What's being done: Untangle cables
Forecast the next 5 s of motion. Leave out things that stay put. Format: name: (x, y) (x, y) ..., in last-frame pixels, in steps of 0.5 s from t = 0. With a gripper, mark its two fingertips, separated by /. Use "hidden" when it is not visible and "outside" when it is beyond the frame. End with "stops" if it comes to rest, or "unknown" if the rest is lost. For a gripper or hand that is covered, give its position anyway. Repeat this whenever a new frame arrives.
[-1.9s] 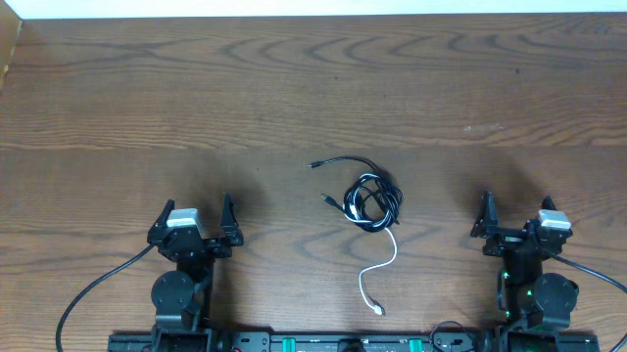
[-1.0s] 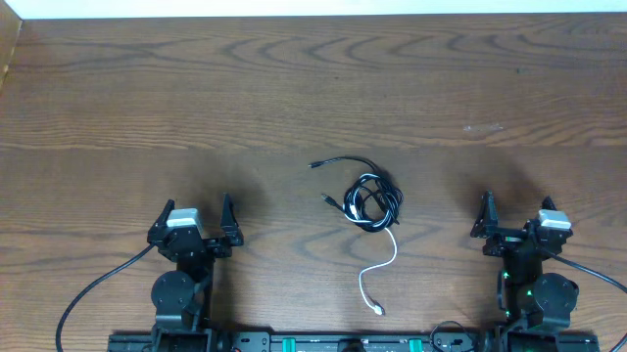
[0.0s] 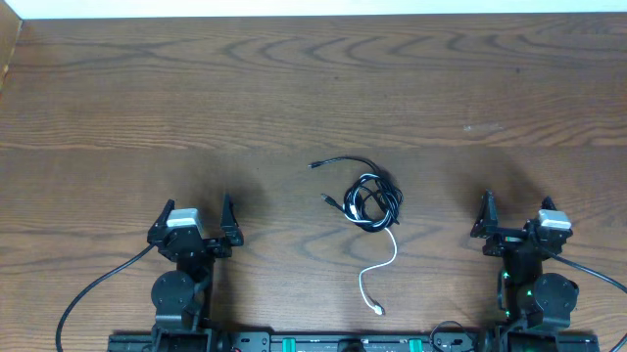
robot's left gripper: (175, 200)/(226, 197) (175, 200)/(226, 197) (177, 200)/(228, 197) (171, 193)/(224, 190) (191, 178)/(243, 181) (208, 183)/(258, 184) (255, 182)/(303, 195) (288, 184)/(331, 173) (333, 189)/(374, 170) (365, 205)/(406, 187) (380, 210)/(416, 196)

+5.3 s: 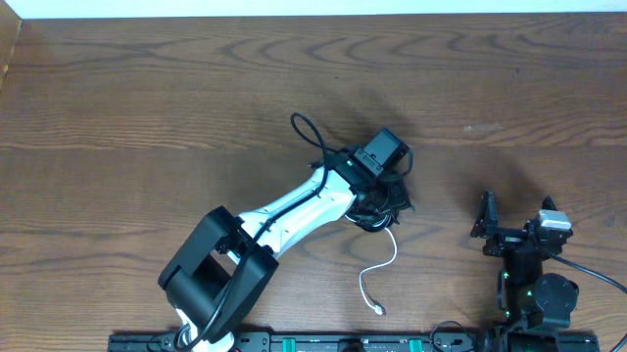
black cable: (370, 198) (372, 192) (377, 182) (390, 175) (371, 182) (352, 190) (352, 190) (356, 183) (354, 175) (339, 171) (346, 180)
white cable: (373, 233) (374, 228) (375, 217) (385, 202) (381, 203) (377, 203) (377, 203) (378, 198) (375, 189) (353, 172) (360, 176)
robot's left gripper: (384, 212)/(408, 204) (399, 204)/(402, 203) (393, 179)/(395, 178) (398, 180)/(400, 180) (352, 182)/(363, 161) (314, 171)/(356, 159) (312, 148)/(349, 172) (318, 144)/(349, 170) (337, 156)/(339, 156) (308, 154)/(310, 154) (332, 172)/(334, 171)
robot's right gripper: (488, 193)/(543, 200) (488, 193)/(543, 200) (488, 193)/(543, 200) (488, 193)/(543, 200) (488, 191)/(535, 201) (481, 191)/(512, 200) (459, 199)/(488, 199) (451, 204)/(478, 201) (437, 215)/(462, 206) (430, 225)/(444, 216) (426, 232)/(429, 228)

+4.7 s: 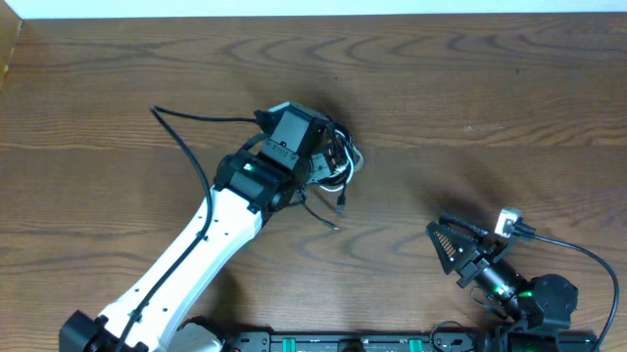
black cable: (331, 169) (357, 188) (374, 194) (390, 202) (391, 203) (392, 203) (382, 186) (392, 190) (401, 195) (400, 197) (379, 195)
white cable: (341, 163) (373, 185) (394, 194) (405, 201) (405, 202) (405, 202) (393, 188) (398, 191) (403, 194) (408, 192) (394, 202)
robot's left gripper: (311, 160)/(313, 159) (345, 181)/(347, 181) (366, 187)/(368, 186) (379, 197)/(381, 197) (381, 198)/(383, 199) (391, 206)/(393, 207) (377, 181)/(379, 182) (378, 186)/(380, 187) (396, 199)/(398, 199) (399, 206)/(400, 207) (367, 196)/(369, 197)
robot's right gripper: (430, 226)/(440, 219) (426, 231)/(428, 230) (420, 228)/(422, 229) (423, 216)/(425, 219) (417, 218)/(418, 219) (412, 222)/(412, 222) (424, 220)/(424, 220) (402, 215)/(405, 215) (405, 214)/(405, 214) (419, 220)/(419, 220) (435, 217)/(436, 218)

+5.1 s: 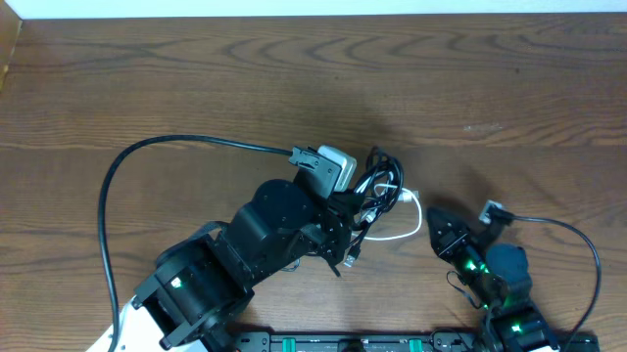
black cable: (372, 195) (367, 198) (362, 212) (356, 188) (359, 189) (358, 188) (358, 186) (374, 187) (387, 188) (383, 187) (381, 187)
white cable: (388, 205) (382, 207) (372, 217) (369, 190) (367, 192) (365, 192) (366, 191) (390, 189) (408, 187) (405, 191) (400, 191)
robot's left gripper: (362, 197)/(363, 198) (358, 201)/(360, 203) (357, 206)/(359, 208) (341, 161)/(343, 162) (354, 170)/(355, 171) (353, 172)/(355, 174) (351, 172)/(353, 173) (307, 153)/(309, 154) (297, 150)/(314, 152) (295, 153)/(318, 155) (292, 153)/(321, 155)
robot's right gripper: (428, 209)/(432, 212) (395, 223)/(405, 215) (416, 202)/(431, 197) (409, 158)/(432, 150) (383, 171)/(396, 163) (381, 183)/(390, 176) (387, 188)/(387, 188) (469, 203)/(469, 203) (432, 178)/(432, 178) (405, 182)/(405, 182) (460, 179)/(482, 189)

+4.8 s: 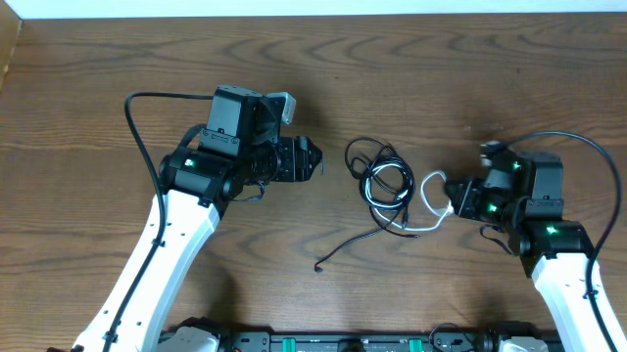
black cable: (381, 187) (381, 187) (381, 187) (377, 183) (357, 202) (369, 213) (373, 214) (373, 214) (372, 213) (376, 191) (362, 195)
white cable: (403, 193) (397, 189) (393, 187) (389, 184) (366, 202) (379, 204) (384, 199) (386, 195) (388, 192) (387, 176) (373, 178)
robot's left gripper: (292, 153)/(321, 155) (291, 153)/(322, 155) (291, 153)/(322, 155) (291, 153)/(322, 155) (280, 151)/(319, 153) (298, 148)/(339, 173) (322, 170)/(355, 199) (344, 168)/(368, 192) (350, 185)/(351, 186) (350, 166)/(352, 167) (348, 176)/(350, 176)
robot's right gripper: (448, 185)/(455, 187) (440, 160)/(469, 171) (398, 175)/(419, 180) (400, 177)/(410, 181) (367, 193)/(369, 192) (375, 172)/(402, 163) (436, 147)/(460, 150) (440, 166)/(469, 173) (439, 185)/(463, 192) (422, 207)/(429, 210) (393, 206)/(400, 205)

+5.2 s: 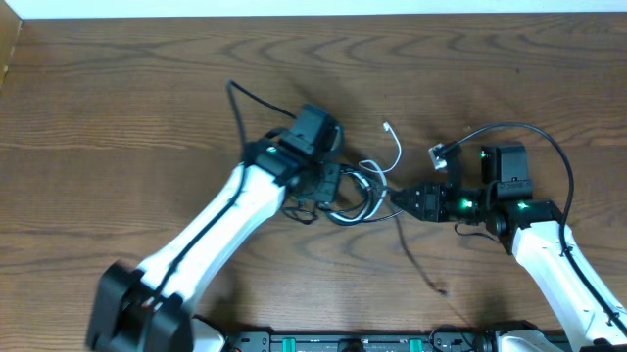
black cable: (352, 202) (351, 198) (343, 201) (342, 200) (337, 192) (314, 170) (326, 171) (369, 184) (387, 179) (396, 163) (381, 170)
white cable: (364, 184) (353, 195) (343, 196) (338, 194) (326, 195) (314, 173) (323, 172) (365, 186) (387, 172) (384, 156) (369, 167)
robot's left gripper: (327, 184)/(329, 184) (322, 175)/(324, 176) (321, 174)/(323, 175) (328, 173)/(330, 174) (327, 167)/(329, 168) (284, 153)/(286, 154) (307, 149)/(309, 149) (356, 163)/(358, 163) (387, 187)/(388, 188) (342, 176)/(353, 181) (305, 162)/(339, 178)
robot's right gripper: (393, 198)/(401, 199) (383, 177)/(397, 180) (360, 193)/(371, 204) (347, 179)/(352, 188) (346, 199)/(346, 199) (428, 185)/(428, 185) (417, 170)/(423, 174) (374, 181)/(388, 178) (404, 177)/(404, 177) (419, 170)/(419, 170) (399, 179)/(399, 179)

